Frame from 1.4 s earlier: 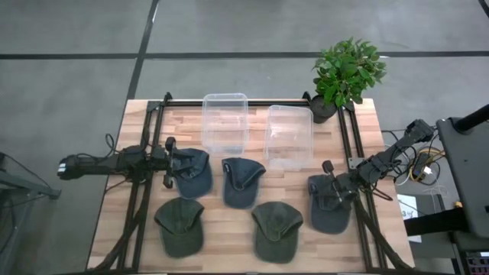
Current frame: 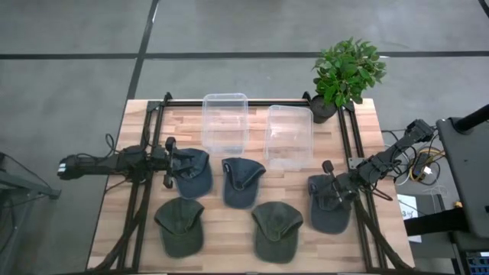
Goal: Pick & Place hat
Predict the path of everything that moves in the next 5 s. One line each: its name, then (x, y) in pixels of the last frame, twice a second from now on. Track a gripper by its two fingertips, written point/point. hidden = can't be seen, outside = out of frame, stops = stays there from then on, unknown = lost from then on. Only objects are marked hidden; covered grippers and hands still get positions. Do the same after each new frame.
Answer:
robot's right gripper: (314, 196)/(312, 193) (314, 196)/(312, 193) (314, 195)/(313, 192) (314, 196)/(312, 193) (327, 199)/(326, 197) (345, 209)/(346, 207) (354, 218)/(357, 214) (348, 217)/(356, 213) (344, 216)/(354, 212) (339, 213)/(348, 210) (337, 210)/(343, 209)

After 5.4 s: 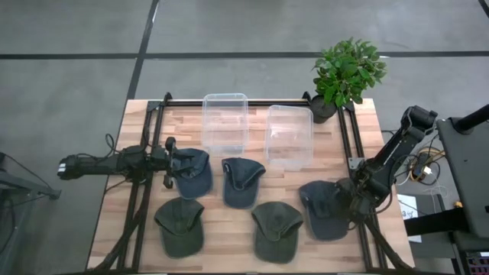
navy blue cap: (325, 209) (322, 196) (313, 183) (311, 177) (306, 150) (299, 130) (296, 130) (293, 130) (290, 134) (289, 140) (288, 140)
robot's right gripper: (340, 209)/(340, 209) (342, 195)/(343, 195) (327, 175)/(327, 175) (326, 174)/(326, 174) (318, 146)/(318, 146) (311, 132)/(311, 132) (310, 133)/(310, 133) (306, 136)/(306, 136) (304, 138)/(306, 138) (302, 133)/(308, 133) (307, 144)/(311, 141)

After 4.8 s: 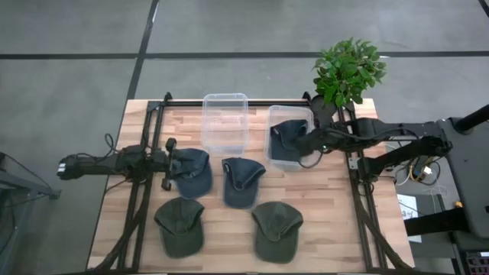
robot's left gripper: (194, 163)/(193, 172) (193, 165)/(191, 174) (188, 168)/(189, 175) (160, 178)/(167, 179) (163, 167)/(170, 168) (163, 165)/(171, 166) (166, 165)/(173, 167) (166, 168)/(174, 169) (167, 172)/(176, 171) (176, 173)/(184, 173) (174, 176)/(181, 176)
robot's right gripper: (305, 137)/(310, 135) (311, 149)/(315, 146) (313, 156)/(316, 153) (314, 159)/(317, 156) (322, 157)/(324, 154) (317, 164)/(318, 161) (318, 164)/(318, 161) (312, 163)/(313, 160) stops

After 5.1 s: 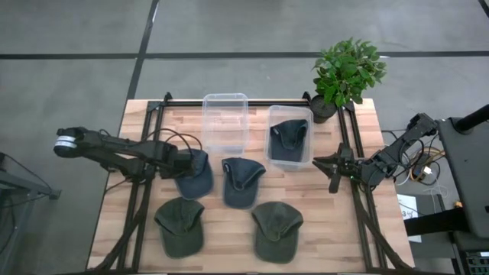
navy blue cap: (193, 173) (190, 171) (173, 145) (192, 126) (226, 119) (248, 118) (261, 106) (273, 105) stops
robot's left gripper: (175, 176)/(180, 175) (176, 168)/(176, 168) (161, 143)/(161, 143) (181, 127)/(181, 127) (220, 122)/(220, 122) (234, 114)/(234, 114) (249, 112)/(249, 112) (259, 107)/(259, 107) (258, 108)/(258, 108) stops
robot's right gripper: (312, 162)/(313, 159) (312, 162)/(313, 159) (312, 162)/(313, 159) (312, 162)/(313, 159) (312, 162)/(313, 159) (317, 156)/(318, 149) (316, 142)/(323, 133) (310, 134)/(319, 126) (304, 134)/(311, 125) (297, 129)/(305, 121) (289, 125)/(294, 120)

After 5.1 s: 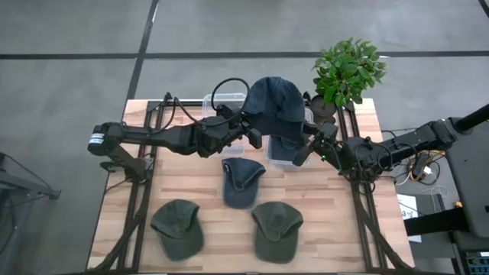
navy blue cap: (275, 108) (276, 108) (278, 109) (281, 114) (292, 134) (302, 138) (294, 125) (287, 125) (287, 129) (287, 132) (287, 134)
robot's left gripper: (259, 112)/(259, 112) (259, 113)/(260, 114) (257, 112)/(262, 116) (238, 105)/(247, 114) (209, 107)/(217, 116) (200, 120)/(207, 128) (192, 118)/(199, 126) stops
robot's right gripper: (290, 124)/(293, 121) (292, 122)/(292, 122) (292, 123)/(292, 123) (296, 122)/(296, 122) (305, 141)/(305, 141) (312, 144)/(312, 144) (306, 128)/(306, 128) (297, 129)/(297, 129) (300, 131)/(300, 131) (299, 133)/(303, 133) (303, 136)/(306, 136)

